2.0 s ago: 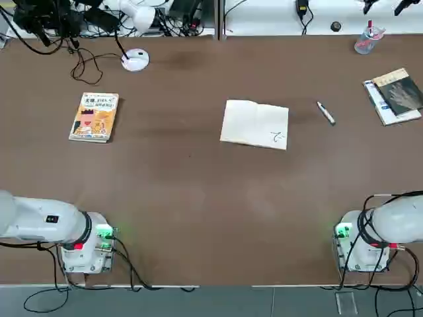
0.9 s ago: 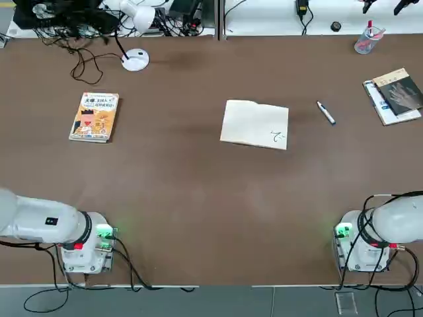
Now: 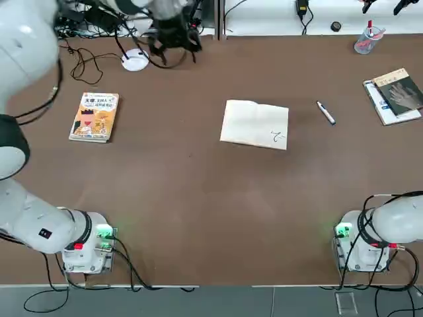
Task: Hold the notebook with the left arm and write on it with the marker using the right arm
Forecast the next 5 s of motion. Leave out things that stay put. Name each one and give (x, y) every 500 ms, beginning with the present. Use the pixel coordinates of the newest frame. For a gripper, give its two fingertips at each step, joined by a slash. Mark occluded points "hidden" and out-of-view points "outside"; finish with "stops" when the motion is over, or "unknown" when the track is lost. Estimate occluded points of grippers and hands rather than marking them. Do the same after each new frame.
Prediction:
left gripper: (165, 65)/(195, 63) (187, 79)/(215, 76) (195, 87)/(222, 84) (196, 90)/(222, 89) (200, 92)/(226, 91) (205, 94)/(230, 92) (213, 103)/(235, 101) (216, 110)/(238, 109) stops

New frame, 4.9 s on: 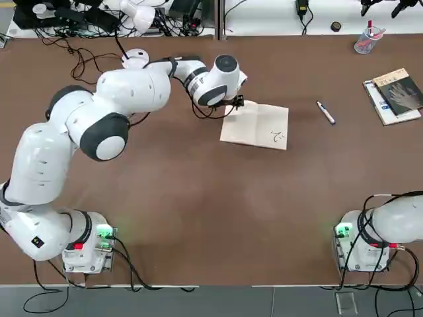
left gripper: (215, 112)/(237, 110) (215, 111)/(235, 110) (215, 112)/(235, 111) (215, 113)/(235, 112) (215, 112)/(235, 111) (217, 112)/(234, 110) (219, 112)/(232, 111) (222, 112)/(229, 111) stops
right gripper: (362, 17)/(393, 18) (363, 17)/(393, 18) (363, 17)/(394, 18) (363, 17)/(394, 18) (363, 17)/(394, 18) (363, 17)/(394, 18) (363, 17)/(393, 19) (362, 18)/(393, 19) (355, 25)/(385, 25) (345, 38)/(368, 36) (336, 56)/(351, 53)

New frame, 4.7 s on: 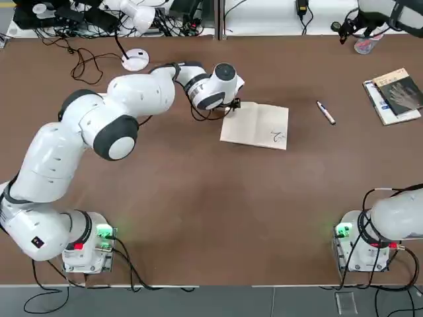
right gripper: (342, 44)/(361, 42) (333, 65)/(344, 61) (324, 87)/(327, 81) (323, 101)/(325, 95) (323, 108)/(325, 102) (326, 110)/(329, 104) (325, 114)/(328, 107) (324, 118)/(327, 111) (323, 123)/(327, 115) stops

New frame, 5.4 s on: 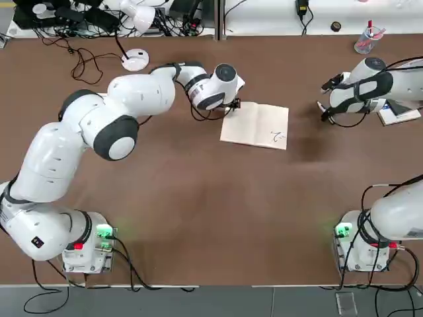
white marker with blue ends: (326, 113) (327, 112) (328, 111) (322, 111) (311, 106) (300, 101) (291, 95) (289, 94) (291, 100) (289, 108) (285, 115)
right gripper: (324, 120)/(327, 114) (327, 117)/(329, 113) (328, 115)/(330, 111) (322, 113)/(325, 110) (309, 107)/(313, 107) (297, 101)/(301, 103) (287, 94)/(290, 98) (286, 92)/(289, 97) (288, 97)/(290, 102) (286, 105)/(288, 110) (283, 112)/(284, 117)

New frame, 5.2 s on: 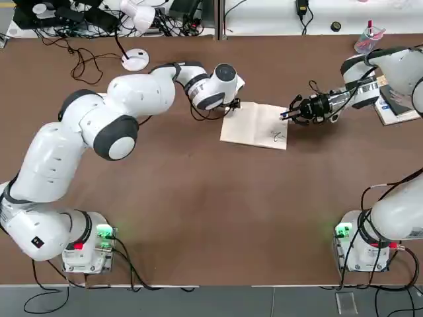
white marker with blue ends: (282, 118) (281, 121) (282, 124) (282, 125) (282, 125) (281, 127) (280, 127) (280, 128) (280, 129) stops
right gripper: (281, 114)/(282, 119) (280, 117)/(281, 122) (280, 120)/(282, 125) (280, 121)/(282, 126) (280, 122)/(282, 127) (280, 123)/(282, 128) (280, 124)/(282, 129) (280, 124)/(282, 129) (279, 125)/(281, 130) (278, 126)/(280, 131) (276, 127)/(279, 132)

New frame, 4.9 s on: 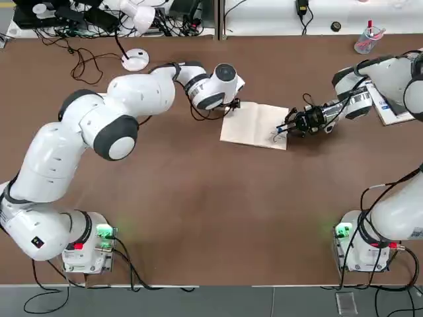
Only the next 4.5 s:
white marker with blue ends: (278, 130) (278, 130) (278, 130) (278, 128) (278, 126) (278, 124) (282, 122) (281, 122) stops
right gripper: (276, 127)/(279, 132) (276, 127)/(279, 132) (276, 127)/(279, 132) (276, 125)/(279, 130) (276, 123)/(278, 128) stops

